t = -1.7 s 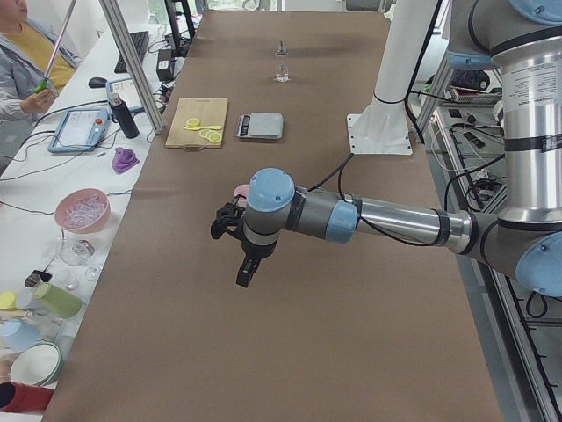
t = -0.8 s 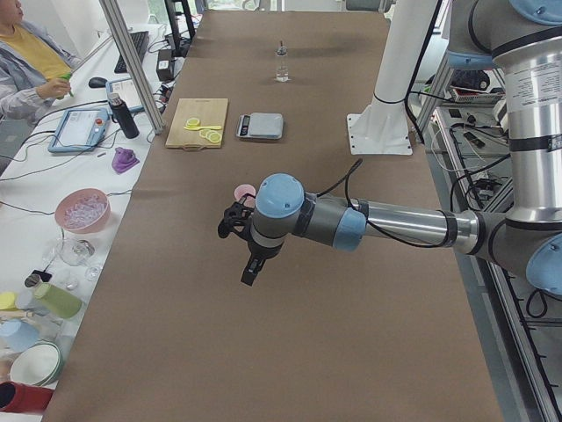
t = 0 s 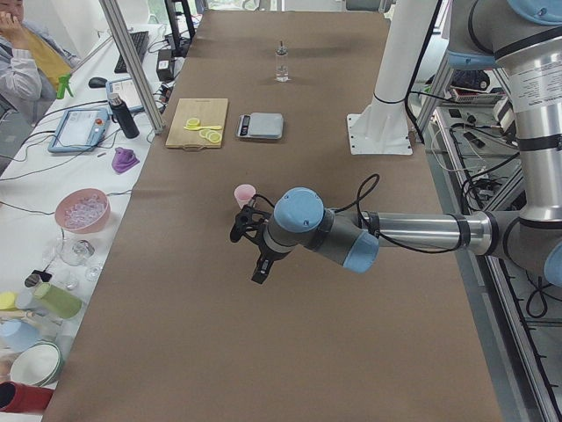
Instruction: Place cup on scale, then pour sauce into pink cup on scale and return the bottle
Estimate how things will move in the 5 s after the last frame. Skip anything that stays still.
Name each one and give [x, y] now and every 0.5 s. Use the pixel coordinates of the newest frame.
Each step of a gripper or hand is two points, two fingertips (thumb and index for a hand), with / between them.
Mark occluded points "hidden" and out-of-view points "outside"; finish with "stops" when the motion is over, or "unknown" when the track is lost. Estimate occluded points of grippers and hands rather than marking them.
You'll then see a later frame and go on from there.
pink cup: [246, 198] [246, 198] [246, 198] [246, 198] [246, 198] [246, 198] [246, 197] [247, 194] [247, 154] [253, 129] [262, 112]
person's hand: [15, 19]/[8, 13] [15, 21]/[8, 15] [16, 22]/[9, 16] [22, 32]/[17, 28] [44, 77]/[47, 79] [54, 98]/[60, 102] stops
robot's left gripper: [256, 274]/[269, 245] [246, 249]/[255, 225] [234, 216]/[239, 193] [235, 206]/[239, 187] [240, 206]/[244, 190] [239, 207]/[243, 194] [239, 206]/[241, 195] [242, 202]/[242, 199] [241, 164]/[241, 163] [257, 122]/[257, 121] [259, 115]/[259, 115]

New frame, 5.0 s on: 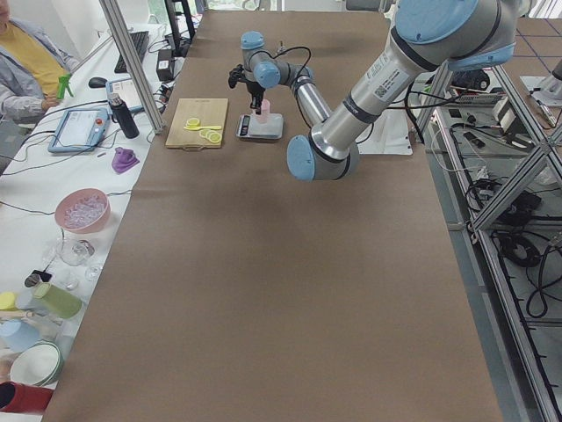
robot's left gripper: [259, 115]/[259, 115] [263, 116]/[263, 115] [262, 117]/[263, 115] [252, 119]/[258, 105] [245, 134]/[251, 117] [238, 151]/[246, 133] [238, 154]/[245, 135] [236, 159]/[244, 140] [235, 161]/[242, 142] stops
robot's right gripper: outside outside outside outside outside outside [284, 8]/[278, 7] [285, 21]/[279, 20] [294, 31]/[283, 30] [293, 41]/[282, 39] [292, 50]/[282, 46]

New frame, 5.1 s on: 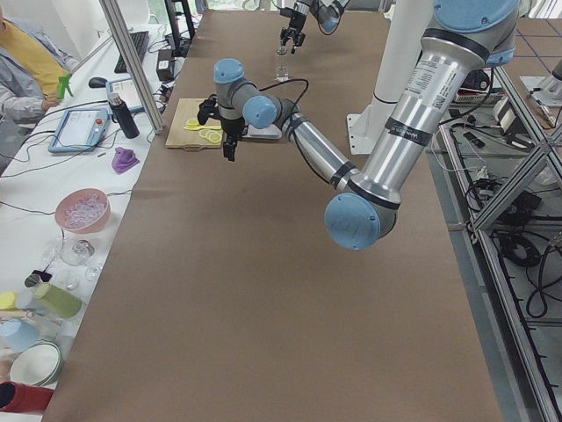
clear glass sauce bottle: [282, 64] [282, 64] [282, 64] [281, 64] [279, 63] [278, 62] [275, 62] [270, 64] [272, 68] [276, 74] [280, 79]
person's hand: [54, 99]/[59, 103] [54, 99]/[59, 103] [54, 99]/[59, 103] [54, 99]/[59, 103] [54, 99]/[59, 103] [54, 99]/[59, 103] [54, 99]/[59, 103] [54, 99]/[59, 103] [43, 77]/[45, 78] [30, 49]/[26, 46] [16, 20]/[8, 13]
robot's left gripper: [231, 161]/[239, 142] [230, 161]/[237, 143] [229, 161]/[236, 142] [229, 161]/[236, 142] [229, 160]/[236, 142] [230, 160]/[237, 141] [229, 156]/[236, 138] [229, 157]/[236, 139] [224, 163]/[234, 145] [220, 175]/[233, 158] [212, 202]/[225, 184]
robot's right gripper: [292, 53]/[282, 50] [288, 58]/[279, 54] [285, 63]/[277, 59] [285, 68]/[276, 63] [281, 70]/[273, 67] [280, 69]/[272, 66] [278, 69]/[270, 65] [272, 73]/[264, 68] [271, 81]/[264, 73] [280, 91]/[272, 80] [283, 93]/[275, 82]

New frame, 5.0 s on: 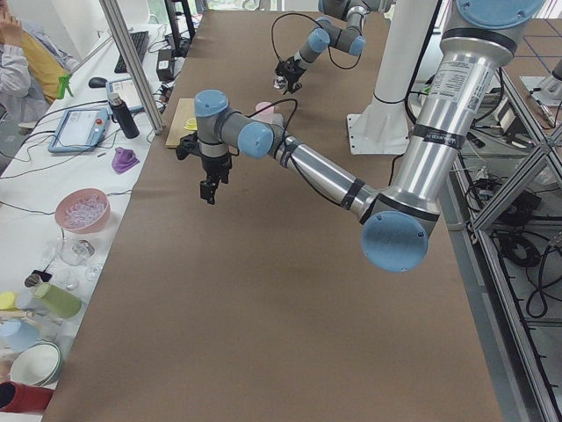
clear glass sauce bottle: [280, 79] [277, 83] [273, 86] [271, 86] [269, 84] [268, 81] [267, 78] [266, 75] stops
person's hand: [16, 20]/[8, 13] [17, 20]/[9, 13] [18, 19]/[11, 12] [19, 20]/[13, 14] [20, 21]/[13, 16] [14, 21]/[8, 15] [12, 20]/[6, 14] [13, 18]/[8, 12] [13, 18]/[7, 12] [15, 18]/[9, 12] [23, 33]/[19, 29]
robot's left gripper: [212, 203]/[225, 184] [195, 235]/[208, 212] [193, 247]/[205, 221] [194, 249]/[206, 223] stops
robot's right gripper: [283, 93]/[275, 82] [280, 97]/[272, 86] [276, 96]/[268, 85] [275, 95]/[266, 85] [275, 90]/[265, 80] [275, 83]/[264, 75] [273, 82]/[262, 74] [272, 79]/[261, 71] stops

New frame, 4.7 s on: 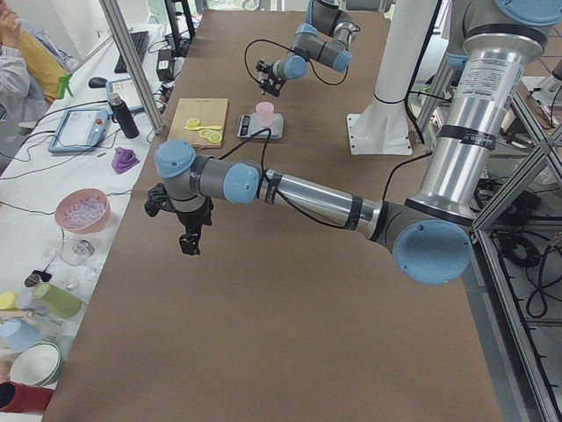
clear glass sauce bottle: [265, 73] [266, 73] [266, 73] [266, 70] [264, 55] [264, 48] [266, 47] stops
person's hand: [16, 18]/[10, 11] [28, 46]/[26, 43] [40, 73]/[42, 75] [50, 94]/[55, 99] [51, 94]/[56, 99] [52, 94]/[57, 99] [53, 93]/[58, 98] [54, 92]/[60, 98] [54, 92]/[60, 98] [54, 92]/[60, 98] outside
robot's left gripper: [196, 253]/[208, 226] [196, 252]/[208, 226] [198, 252]/[209, 226] [198, 251]/[209, 225] [198, 251]/[210, 225] [198, 251]/[209, 225] [198, 252]/[209, 226] [195, 270]/[206, 242] stops
robot's right gripper: [270, 76]/[258, 69] [270, 75]/[259, 68] [270, 75]/[258, 67] [271, 76]/[261, 67] [270, 64]/[261, 54] [269, 58]/[261, 48] [268, 57]/[263, 48] stops

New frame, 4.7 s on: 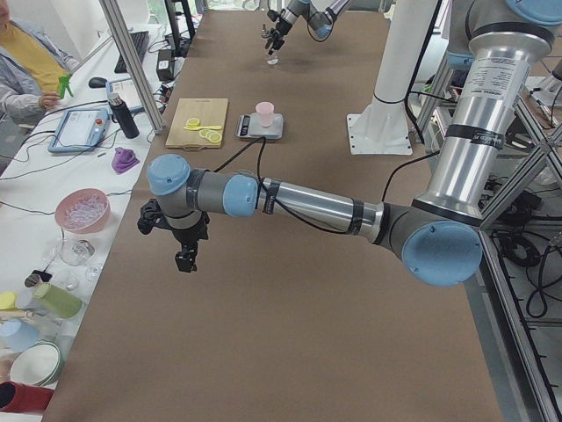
person's hand: [54, 92]/[60, 98] outside outside outside [4, 37]/[1, 32] [4, 36]/[1, 30] [6, 35]/[1, 28] [8, 31]/[2, 25] [11, 27]/[3, 21] [24, 42]/[20, 39] [43, 67]/[45, 68]
robot's left gripper: [193, 269]/[204, 240] [193, 268]/[204, 239] [193, 266]/[204, 237] [192, 264]/[204, 235] [192, 261]/[203, 233] [192, 260]/[203, 232] [192, 260]/[204, 232] [193, 261]/[204, 233] [194, 262]/[204, 233] [202, 274]/[210, 245] [221, 294]/[227, 263]
robot's right gripper: [269, 54]/[266, 48] [270, 54]/[266, 49] [270, 55]/[266, 49] [270, 55]/[266, 49] [273, 54]/[268, 47] [283, 47]/[277, 40] [293, 36]/[287, 31] [280, 22]/[279, 18] [264, 12]/[269, 7] [269, 10]/[272, 4] outside

